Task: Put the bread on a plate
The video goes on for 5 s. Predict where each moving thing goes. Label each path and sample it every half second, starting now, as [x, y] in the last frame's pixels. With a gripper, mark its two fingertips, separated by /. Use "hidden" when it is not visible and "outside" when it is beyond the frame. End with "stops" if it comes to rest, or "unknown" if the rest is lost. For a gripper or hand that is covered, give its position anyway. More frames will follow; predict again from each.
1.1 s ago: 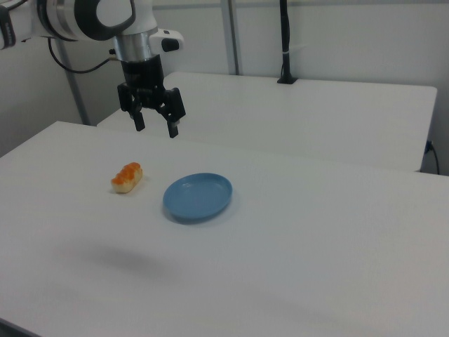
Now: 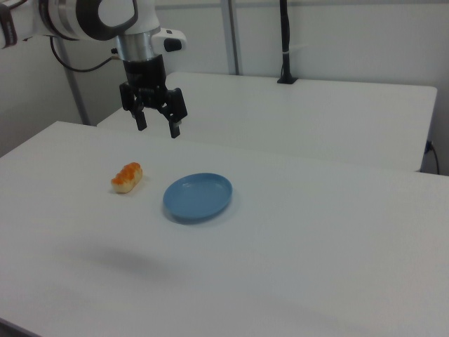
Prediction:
orange-topped bread roll: [127, 178] [127, 178] [127, 178] [127, 178] [127, 178] [127, 178] [127, 178] [126, 177] [126, 176] [149, 173] [172, 171]
gripper: [176, 136]/[146, 130] [173, 135]/[143, 128] [153, 146]/[124, 141] [135, 160]/[109, 156] [136, 182]/[112, 178] [138, 178]/[115, 173] [135, 179]/[114, 174] [134, 181]/[113, 176] [131, 182]/[123, 180] [149, 173]/[141, 172] [181, 167]/[172, 167]

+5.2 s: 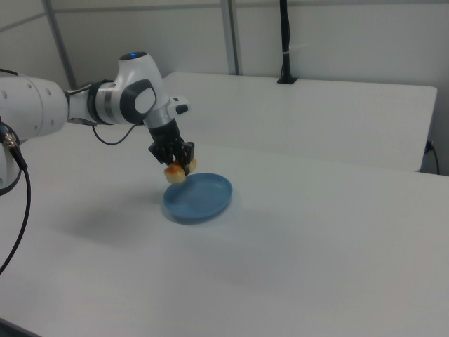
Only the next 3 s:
orange-topped bread roll: [180, 170] [194, 178] [197, 184] [199, 190] stops
gripper: [188, 174]/[178, 174] [202, 184]/[192, 183] [209, 191]/[192, 190] [213, 188]/[188, 186] [202, 160]/[177, 157] [176, 138]/[147, 132] [160, 137]/[131, 131]

